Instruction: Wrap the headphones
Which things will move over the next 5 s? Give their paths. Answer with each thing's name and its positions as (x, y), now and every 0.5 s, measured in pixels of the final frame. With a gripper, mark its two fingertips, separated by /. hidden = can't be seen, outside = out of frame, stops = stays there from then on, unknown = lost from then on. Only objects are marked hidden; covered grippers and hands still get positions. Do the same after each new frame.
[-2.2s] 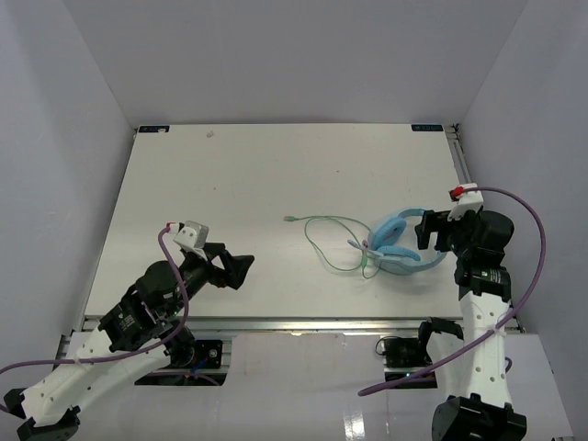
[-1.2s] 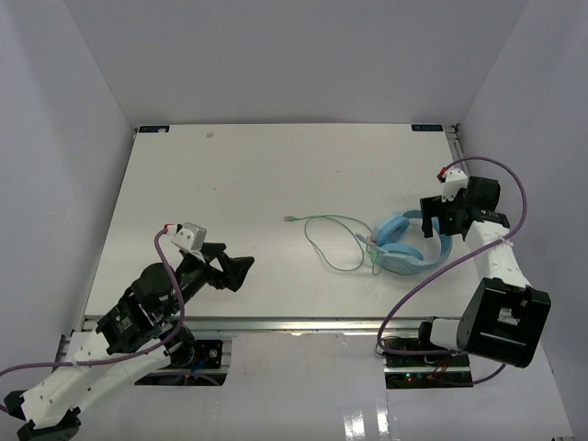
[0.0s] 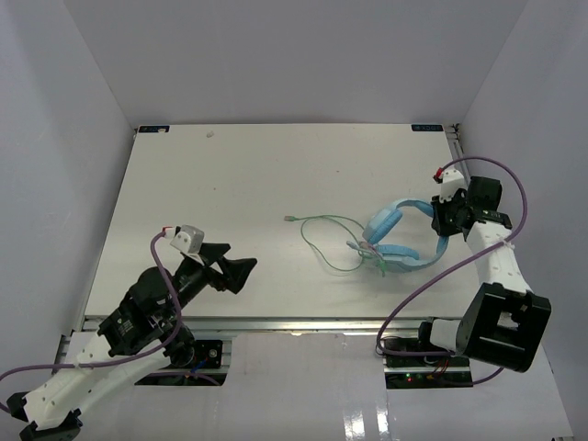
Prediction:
light blue headphones: (401, 238) (370, 177) (364, 147) (367, 157) (371, 164) (372, 160) (368, 195) (357, 257) (350, 244) (351, 221) (356, 194)
thin green headphone cable: (336, 242) (326, 229) (325, 220) (325, 232) (325, 241) (327, 241) (326, 240) (324, 233) (316, 220) (307, 220) (294, 228)
robot's left gripper: (232, 245)/(256, 258) (275, 244)/(295, 264) (299, 226)/(317, 251) (285, 213)/(305, 235) (287, 236)/(298, 251) (285, 253)/(294, 265) (297, 254)/(297, 254) (286, 199)/(286, 199) (308, 205)/(308, 205) (263, 210)/(263, 210) (246, 228)/(246, 228)
robot's right gripper: (432, 225)/(435, 224) (398, 168)/(402, 168) (389, 148)/(392, 148) (387, 154)/(389, 153) (390, 149)/(393, 148) (390, 148)/(392, 147) (380, 161)/(382, 160) (372, 222)/(374, 218) (372, 206)/(375, 204) (379, 189)/(382, 186) (389, 158)/(393, 155)

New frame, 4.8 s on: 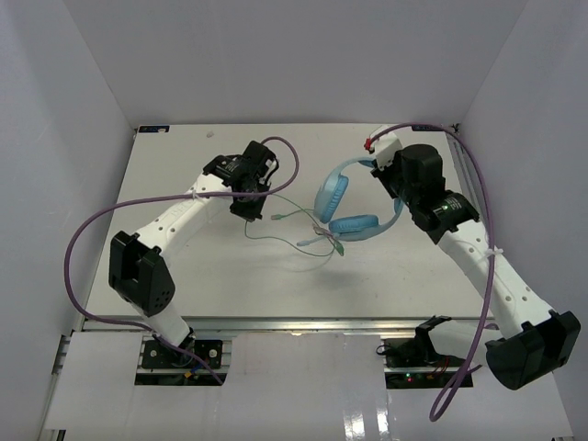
light blue headphones: (354, 204) (355, 192) (350, 203) (370, 168) (395, 143) (401, 137) (398, 132) (398, 133) (407, 97) (416, 60) (425, 42)
thin green headphone cable: (295, 228) (295, 229) (298, 231) (324, 235) (353, 248) (355, 246) (355, 243) (353, 242) (348, 222) (342, 202) (344, 192)
robot's left gripper: (250, 219)/(250, 219) (263, 225)/(263, 225) (276, 224)/(278, 224) (289, 234)/(294, 235) (310, 241)/(317, 245) (295, 246)/(309, 266) (296, 282)/(311, 306) (317, 288)/(333, 314) (325, 289)/(339, 317) (321, 287)/(336, 314) (328, 240)/(350, 259)
robot's right gripper: (386, 171)/(389, 169) (373, 166)/(377, 164) (356, 164)/(358, 161) (377, 127)/(380, 124) (401, 102)/(403, 100) (408, 99)/(411, 97) (408, 101)/(411, 99) (407, 106)/(410, 104) (412, 97)/(415, 95) (445, 51)/(449, 51) (479, 11)/(483, 11)

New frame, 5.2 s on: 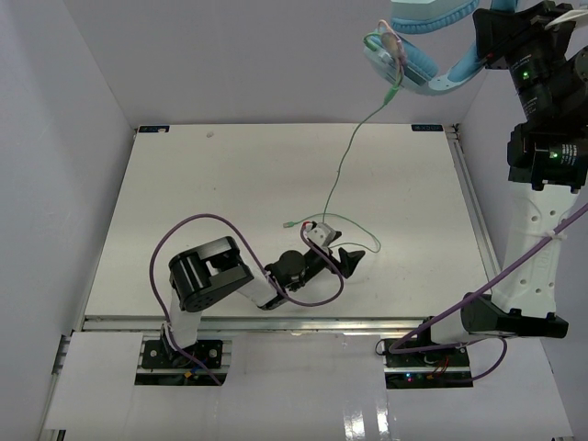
light blue headphones: (429, 37) (428, 36) (430, 38) (426, 70) (410, 152) (378, 221) (341, 255) (343, 265) (338, 245) (333, 231) (330, 223)
thin green headphone cable: (345, 188) (347, 186) (342, 186) (320, 190) (296, 206) (295, 212) (297, 213) (299, 223) (305, 221) (304, 218) (299, 218)
robot's left gripper: (342, 233)/(364, 251) (347, 228)/(367, 240) (348, 224)/(350, 225) (295, 226)/(295, 226) (256, 184)/(256, 184) (270, 182)/(270, 182) (297, 171)/(297, 171) (289, 194)/(289, 194) (300, 188)/(300, 188) (302, 198)/(302, 198) (291, 197)/(291, 197)
robot's right gripper: (480, 9)/(484, 9) (479, 9)/(484, 10) (478, 12)/(483, 13) (474, 32)/(478, 31) (428, 112)/(431, 109) (389, 171)/(391, 167) (345, 217)/(347, 213) (350, 222)/(351, 218) (354, 201)/(356, 197) (351, 175)/(354, 173) (347, 176)/(348, 172)

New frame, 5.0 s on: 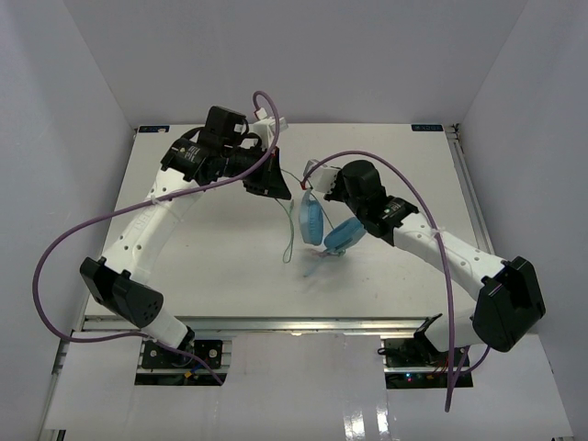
light blue headphones: (331, 224) (317, 211) (317, 185) (318, 156) (322, 139) (328, 134) (330, 135) (331, 137) (337, 143) (346, 149) (358, 209)
thin green headphone cable: (300, 218) (293, 219) (302, 211) (314, 203) (321, 191) (322, 180) (324, 181) (327, 181) (327, 182) (326, 183) (335, 221)
robot's left gripper: (291, 197)/(291, 197) (290, 209)/(290, 209) (307, 204)/(307, 204) (337, 214)/(340, 215) (340, 242)/(355, 254) (323, 243)/(341, 262) (299, 237)/(317, 257) (313, 241)/(322, 259) (313, 247)/(313, 247) (296, 242)/(296, 242) (287, 220)/(287, 220)
robot's right gripper: (347, 176)/(348, 172) (337, 164)/(339, 160) (329, 155)/(332, 153) (344, 152)/(347, 152) (357, 134)/(360, 134) (363, 132)/(366, 133) (363, 134)/(366, 135) (363, 135)/(366, 135) (365, 134)/(368, 134) (367, 136)/(370, 135) (358, 182)/(359, 179)

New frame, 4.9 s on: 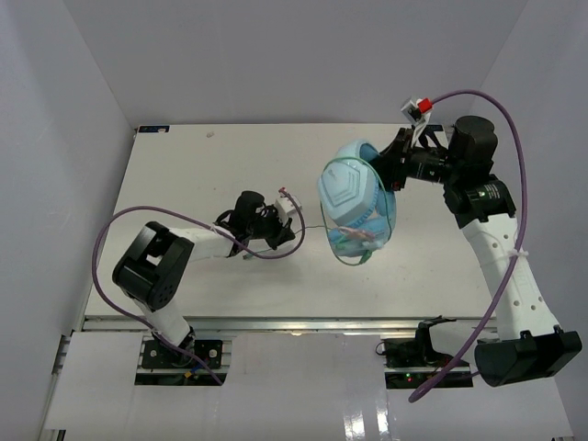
light blue headphones: (356, 198) (364, 252) (358, 247) (335, 204) (332, 181) (334, 175) (333, 175) (333, 178) (330, 194) (327, 209) (329, 209)
thin green headphone cable: (338, 221) (322, 221) (333, 212) (327, 199) (328, 188) (331, 186) (329, 186) (332, 188) (331, 205) (330, 219) (328, 217)
robot's left gripper: (294, 236)/(294, 236) (275, 187)/(275, 187) (301, 177)/(301, 177) (309, 177)/(309, 177) (329, 196)/(329, 196) (339, 207)/(339, 207) (331, 204)/(333, 205) (322, 212)/(330, 215) (305, 210)/(323, 217) (259, 239)/(279, 246) (248, 245)/(272, 251)
robot's right gripper: (353, 170)/(354, 168) (374, 211)/(376, 208) (378, 207)/(380, 204) (371, 174)/(374, 172) (365, 167)/(368, 167) (365, 175)/(369, 175) (366, 175)/(369, 175) (367, 175)/(371, 175) (363, 197)/(366, 197) (360, 207)/(363, 207) (358, 206)/(382, 203)

